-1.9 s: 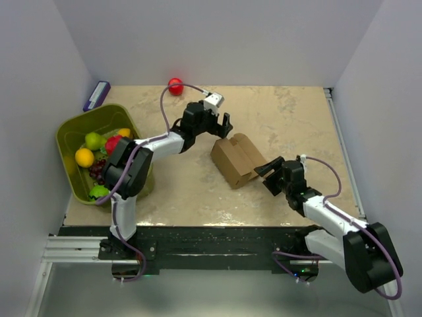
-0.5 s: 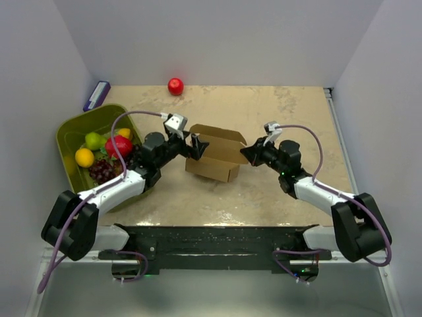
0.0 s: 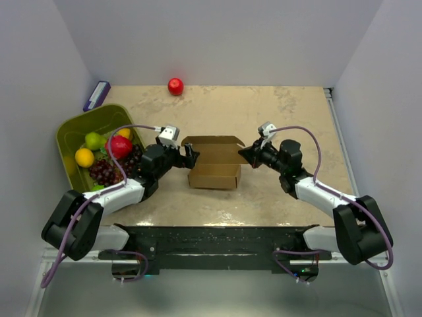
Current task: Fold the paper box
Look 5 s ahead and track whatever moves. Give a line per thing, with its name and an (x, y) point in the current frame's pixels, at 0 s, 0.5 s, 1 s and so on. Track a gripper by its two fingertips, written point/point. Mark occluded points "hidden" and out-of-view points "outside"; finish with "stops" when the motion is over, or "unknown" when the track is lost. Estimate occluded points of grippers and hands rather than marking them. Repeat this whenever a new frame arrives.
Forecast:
brown cardboard box: (214, 162) (213, 162) (220, 158) (224, 158) (223, 164) (223, 162) (222, 170) (224, 176) (220, 181) stops
robot's left gripper: (180, 147)/(198, 152) (191, 154)/(192, 155) (200, 143)/(201, 143) (203, 148)/(203, 148) (203, 151)/(203, 151) (206, 145)/(206, 145) (203, 160)/(203, 160) (202, 166)/(203, 166) (194, 168)/(208, 175) (190, 174)/(207, 186) (194, 170)/(211, 184)
robot's right gripper: (239, 150)/(239, 150) (237, 150)/(237, 150) (245, 139)/(246, 139) (244, 145)/(246, 145) (245, 156)/(246, 156) (247, 155)/(248, 155) (234, 159)/(249, 159) (237, 174)/(257, 169) (228, 160)/(248, 157) (213, 170)/(226, 168) (212, 176)/(223, 175)

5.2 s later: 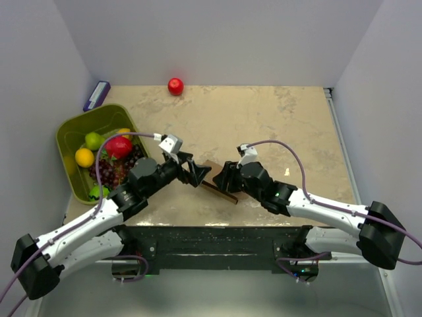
brown cardboard box: (220, 182) (222, 186) (222, 188) (222, 188) (222, 188) (219, 188) (219, 189) (221, 189) (223, 192) (224, 195) (225, 200)
robot's left gripper: (194, 156)/(211, 168) (205, 174)/(217, 181) (204, 180)/(216, 186) (198, 171)/(212, 180) (193, 172)/(208, 181) (191, 170)/(206, 180) (189, 169)/(204, 180) (189, 166)/(206, 179) (185, 166)/(197, 190) (192, 179)/(196, 207) (200, 190)/(198, 216)
robot's right gripper: (213, 178)/(224, 177) (217, 184)/(228, 183) (221, 188)/(236, 188) (233, 177)/(252, 180) (234, 190)/(245, 195) (240, 188)/(240, 189) (241, 187)/(242, 187) (242, 187)/(243, 188) (244, 186)/(244, 186) (247, 187)/(247, 187) (246, 189)/(246, 189)

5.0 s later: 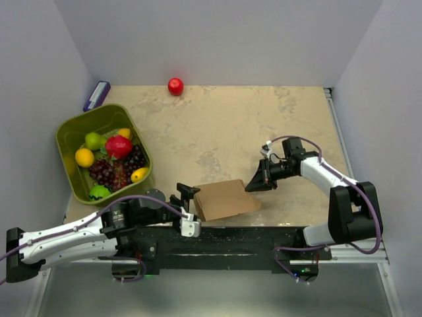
brown cardboard box: (226, 200) (225, 199) (224, 201) (225, 200) (225, 200) (223, 189) (223, 185) (223, 188) stops
robot's left gripper: (200, 190)/(198, 216) (192, 194)/(188, 219) (199, 192)/(195, 216) (206, 197)/(204, 214) (208, 199)/(208, 216) (204, 185)/(208, 200) stops
robot's right gripper: (246, 189)/(246, 189) (246, 190)/(247, 190) (246, 192)/(246, 192) (245, 192)/(245, 192) (242, 187)/(245, 190) (241, 163)/(249, 167) (253, 157)/(262, 153) (252, 174)/(261, 169) (247, 180)/(253, 177) (251, 177)/(251, 177) (252, 176)/(253, 176)

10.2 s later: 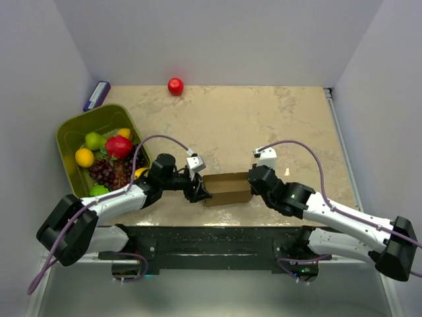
brown cardboard box: (227, 189) (226, 186) (226, 184) (226, 181) (225, 179) (225, 177) (226, 177) (226, 177) (226, 179) stops
robot's left gripper: (207, 184)/(211, 194) (207, 184)/(212, 194) (202, 175)/(211, 189) (198, 169)/(209, 185) (200, 170)/(209, 184) (204, 170)/(210, 178) (204, 170)/(210, 177) (206, 171)/(211, 178) (206, 172)/(210, 177) (203, 167)/(214, 181) (196, 163)/(207, 174)

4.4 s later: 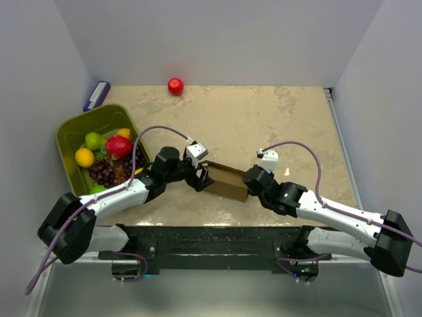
robot's left gripper: (203, 167)/(214, 180) (196, 163)/(207, 174) (200, 168)/(204, 172) (202, 168)/(202, 168) (201, 169)/(201, 169) (201, 169)/(201, 169) (200, 167)/(200, 167) (200, 166)/(200, 166) (199, 167)/(199, 167) (198, 170)/(198, 170) (198, 173)/(198, 173)

